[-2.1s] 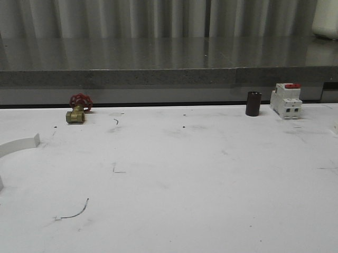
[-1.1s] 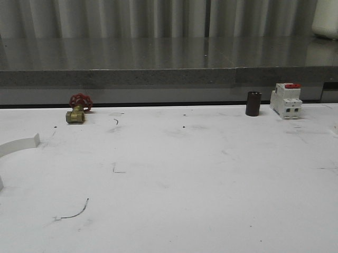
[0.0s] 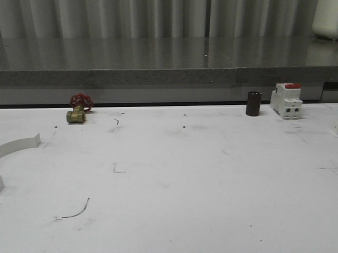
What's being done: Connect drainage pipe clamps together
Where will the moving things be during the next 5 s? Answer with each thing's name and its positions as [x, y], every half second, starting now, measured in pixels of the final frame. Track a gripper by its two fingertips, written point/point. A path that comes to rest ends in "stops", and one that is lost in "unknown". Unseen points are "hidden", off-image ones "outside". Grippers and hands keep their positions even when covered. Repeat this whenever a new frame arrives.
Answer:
white half-ring pipe clamp: [2, 159] [2, 159] [2, 159] [2, 159] [2, 159] [4, 158] [52, 135] [97, 121] [132, 135] [139, 141] [139, 151]
robot's left gripper: outside outside outside outside outside outside outside [88, 115]/[97, 115] [131, 129]/[140, 129] [124, 131]/[134, 131] [123, 141]/[134, 141]

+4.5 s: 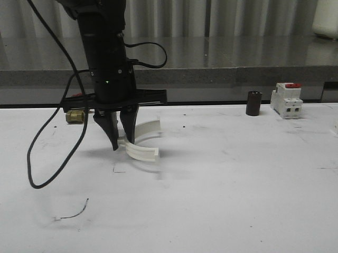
white half-ring pipe clamp: [139, 141] [139, 151] [139, 154] stops
robot's left gripper: [124, 131]/[134, 130] [123, 141]/[133, 140] [120, 133]/[153, 132] [107, 52]/[121, 53] [23, 15]/[23, 15] outside outside outside stops

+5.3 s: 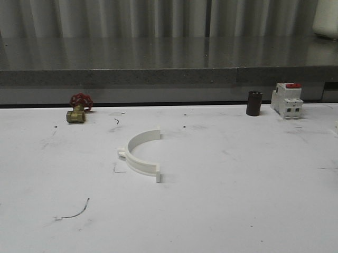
white half-ring pipe clamp: hidden hidden hidden hidden hidden [315, 109] [237, 124] [177, 141] [179, 144] stops
robot's right gripper: outside outside outside outside outside outside [232, 121]/[244, 122] [189, 143]/[201, 144] [190, 145]/[202, 147] [192, 145]/[204, 147] [193, 146]/[204, 147]

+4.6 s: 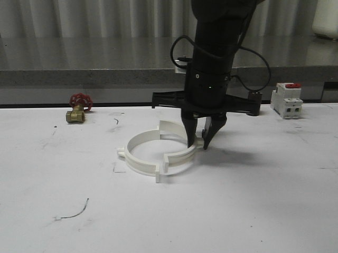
white half-ring pipe clamp: [181, 144] [181, 145] [181, 145] [181, 144] [181, 149] [181, 151] [181, 152] stops
robot's right gripper: [192, 146]/[204, 147] [193, 146]/[204, 147] [193, 146]/[205, 147] [192, 146]/[204, 148] [193, 150]/[205, 152] [192, 153]/[204, 155] [192, 154]/[204, 155] [184, 151]/[205, 155] [191, 128]/[211, 132] [212, 87]/[212, 87] [327, 48]/[327, 48]

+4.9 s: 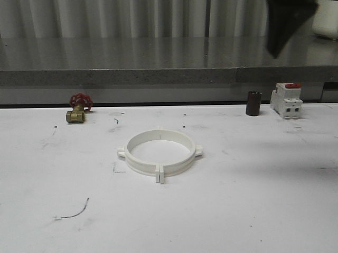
robot's right gripper: [275, 50]/[275, 50] outside outside outside outside outside outside outside outside outside outside

